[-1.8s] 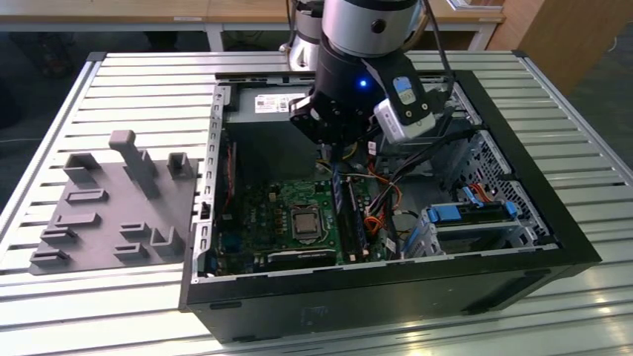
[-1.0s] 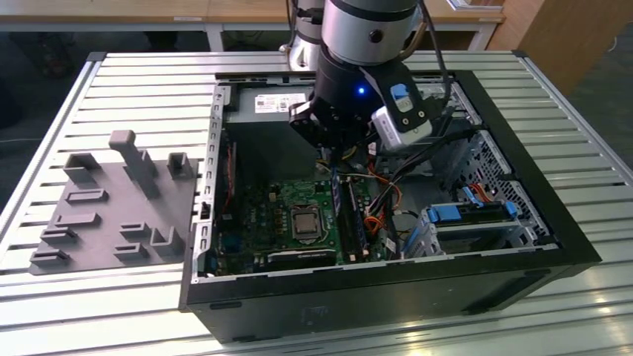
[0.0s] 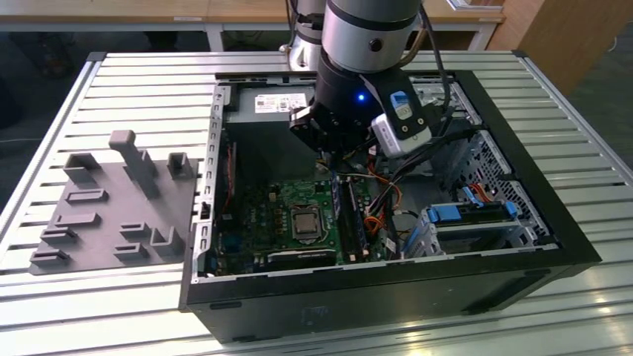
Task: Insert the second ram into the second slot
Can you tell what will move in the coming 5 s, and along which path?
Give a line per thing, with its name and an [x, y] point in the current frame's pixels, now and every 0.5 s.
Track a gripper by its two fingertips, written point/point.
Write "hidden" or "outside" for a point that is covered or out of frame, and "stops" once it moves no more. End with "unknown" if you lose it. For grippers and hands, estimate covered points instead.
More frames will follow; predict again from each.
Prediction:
RAM stick: [336, 197] [336, 197] [336, 197] [336, 198] [336, 200] [336, 202] [336, 205] [336, 208] [336, 211] stops
gripper: [336, 165]/[335, 165] [336, 165]/[335, 165] [336, 165]/[335, 165] [336, 167]/[335, 167] [336, 169]/[335, 169] [336, 173]/[335, 173] [336, 177]/[335, 177] [336, 182]/[334, 182] [335, 186]/[334, 186] stops

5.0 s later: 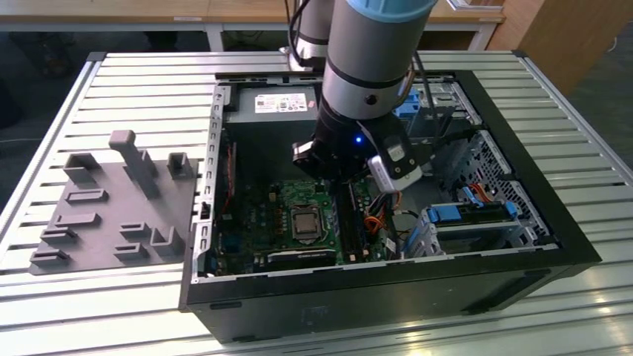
gripper: [335, 190]/[334, 190] [335, 191]/[334, 191] [335, 193]/[334, 193] [335, 196]/[334, 196] [338, 197]/[337, 197] [339, 198]/[338, 198] [341, 199]/[340, 199] stops

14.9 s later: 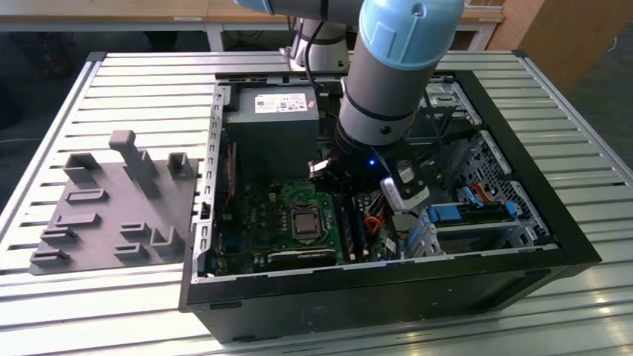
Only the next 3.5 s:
gripper: [345, 202]/[345, 202] [345, 203]/[344, 203] [344, 204]/[344, 204] [344, 200]/[344, 200] [344, 195]/[344, 195] [344, 191]/[344, 191] stops

